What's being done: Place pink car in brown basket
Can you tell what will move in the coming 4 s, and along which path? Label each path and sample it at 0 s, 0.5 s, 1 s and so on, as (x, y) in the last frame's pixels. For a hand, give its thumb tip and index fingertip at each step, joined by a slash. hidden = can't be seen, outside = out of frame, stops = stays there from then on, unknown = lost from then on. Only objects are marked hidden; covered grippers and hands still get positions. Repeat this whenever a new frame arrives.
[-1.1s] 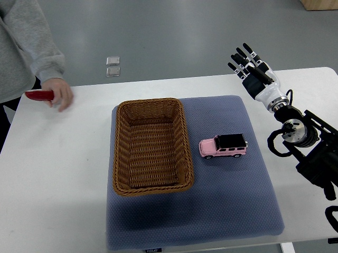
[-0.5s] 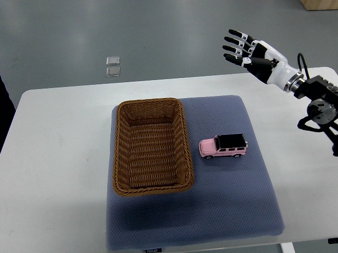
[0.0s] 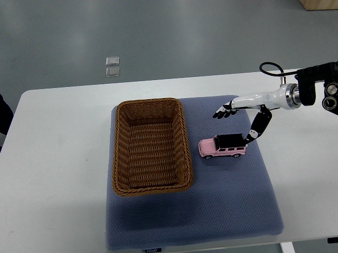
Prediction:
pink toy car: (223, 146) (223, 146) (223, 146) (225, 141) (223, 115) (178, 113) (168, 124) (158, 135) (152, 141)
right black and white robot hand: (246, 142)/(213, 117) (242, 148)/(215, 122) (233, 157)/(210, 130) (234, 147)/(216, 132) (232, 121)/(215, 105) (190, 111)/(173, 97) (192, 86)/(175, 77) (194, 62)/(177, 57) (195, 47)/(178, 45)

